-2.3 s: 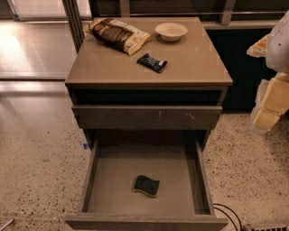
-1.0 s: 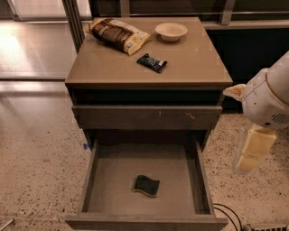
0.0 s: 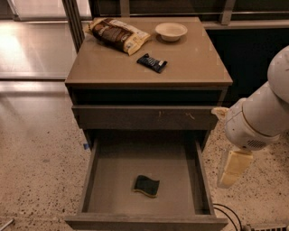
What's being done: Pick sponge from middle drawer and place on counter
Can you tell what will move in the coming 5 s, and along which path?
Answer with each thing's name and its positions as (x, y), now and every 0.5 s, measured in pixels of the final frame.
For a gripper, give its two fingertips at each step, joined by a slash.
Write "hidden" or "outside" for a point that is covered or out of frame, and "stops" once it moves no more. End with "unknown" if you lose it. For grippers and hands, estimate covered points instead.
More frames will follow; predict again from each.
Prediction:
robot gripper: (222, 186)/(212, 111) (205, 185)/(197, 115) (186, 184)/(184, 123) (181, 186)/(188, 135) (178, 189)/(187, 143) (176, 193)/(185, 147) (166, 197)/(177, 152) (153, 202)/(165, 158) (146, 203)/(159, 162) (145, 203)/(158, 163) (143, 205)/(156, 168)

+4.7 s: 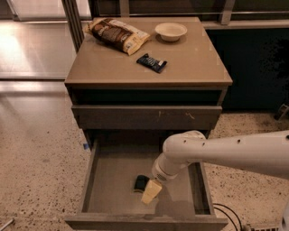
robot gripper: (144, 203)/(157, 164) (143, 206)/(155, 170) (140, 204)/(154, 172) (137, 201)/(154, 171) (135, 201)/(154, 171) (132, 200)/(152, 171) (125, 201)/(149, 171) (131, 195)/(147, 176) (135, 190)/(145, 180) (135, 192)/(145, 183) (128, 191)/(138, 180)

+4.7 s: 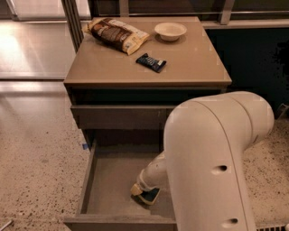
green and yellow sponge: (148, 192) (139, 187) (130, 182) (127, 163) (128, 146) (129, 130) (131, 114) (142, 91) (157, 66) (170, 51) (169, 54)
robot gripper: (135, 193)/(145, 184) (125, 189)/(135, 179) (114, 186)/(125, 174) (110, 167)/(122, 154) (110, 149)/(122, 136) (113, 132)/(124, 118) (116, 115)/(126, 101) (125, 91)/(137, 78) (139, 66)/(151, 53) (152, 50)/(164, 39) (151, 53)/(163, 42)

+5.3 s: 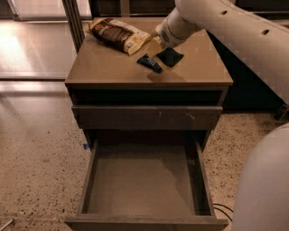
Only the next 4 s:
green and yellow sponge: (168, 57) (166, 60) (173, 60) (183, 60) (197, 58) (198, 63) (196, 65) (197, 65) (199, 65)
robot gripper: (152, 55)/(163, 45) (150, 57)/(162, 48) (157, 57)/(169, 49) (168, 57)/(180, 49) (183, 55)/(196, 49) (183, 62)/(200, 54) stops

